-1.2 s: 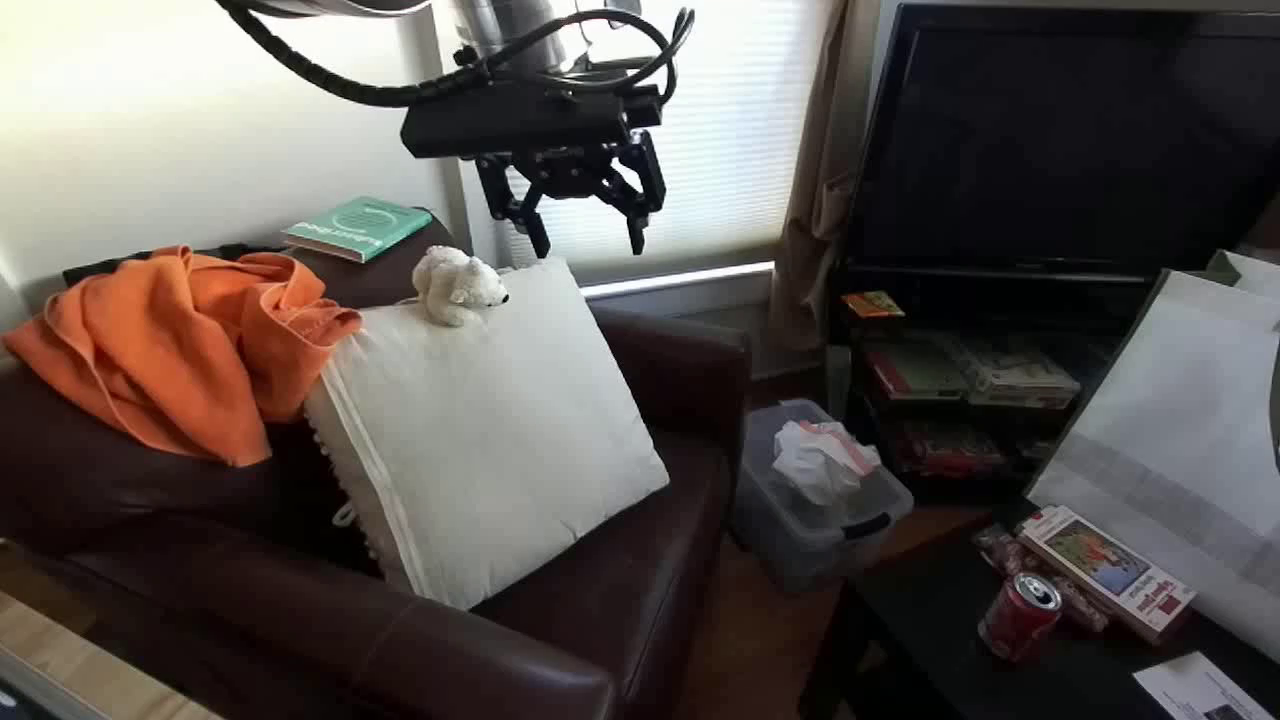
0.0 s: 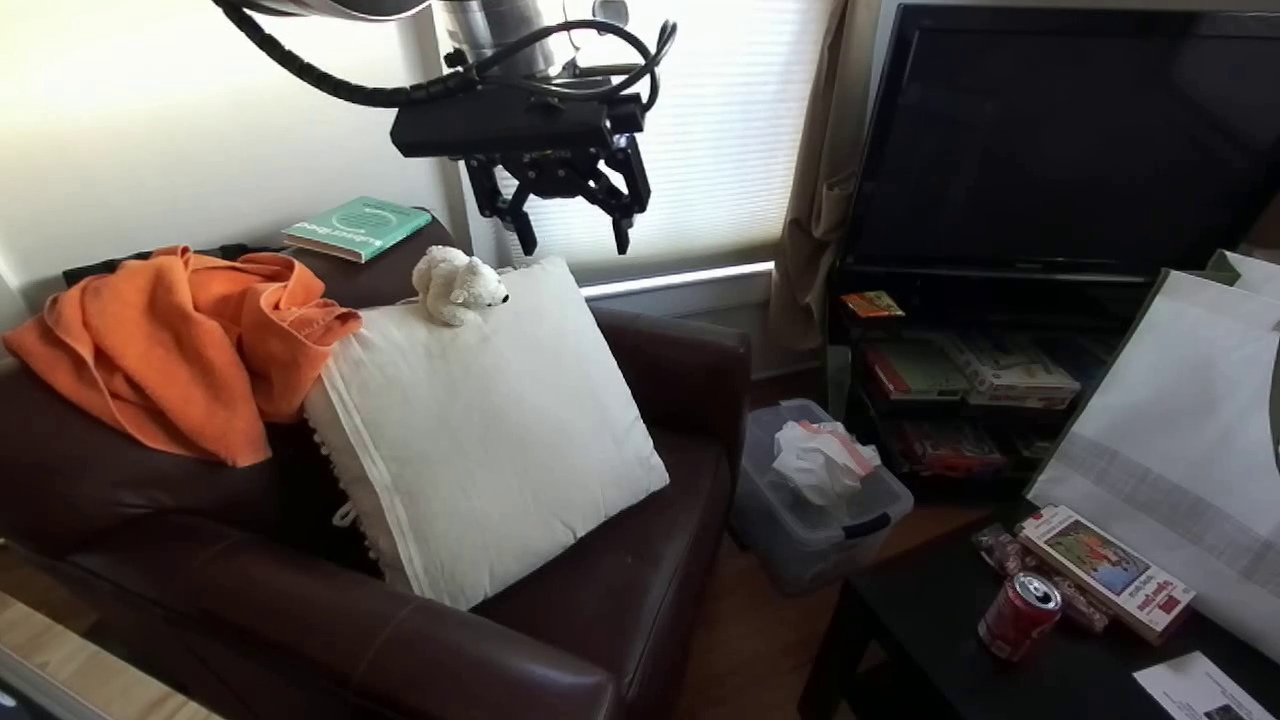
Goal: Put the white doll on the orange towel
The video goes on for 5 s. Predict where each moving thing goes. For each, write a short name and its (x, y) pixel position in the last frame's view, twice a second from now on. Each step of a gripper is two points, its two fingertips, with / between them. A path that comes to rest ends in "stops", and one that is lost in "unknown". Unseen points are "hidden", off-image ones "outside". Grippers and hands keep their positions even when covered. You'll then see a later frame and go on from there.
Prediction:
white plush bear: (458, 286) (458, 286) (458, 286) (458, 286) (458, 286) (459, 286) (463, 287) (445, 272) (367, 222) (286, 235) (204, 247)
gripper: (623, 248)/(538, 252) (512, 225)/(435, 237) (488, 211)/(412, 226) (450, 206)/(379, 224) (468, 224)/(416, 251) (474, 255)/(432, 285) (481, 276)/(457, 294) (465, 272)/(458, 276) (353, 210)/(347, 212) (128, 194)/(119, 195) (141, 230)/(133, 233)

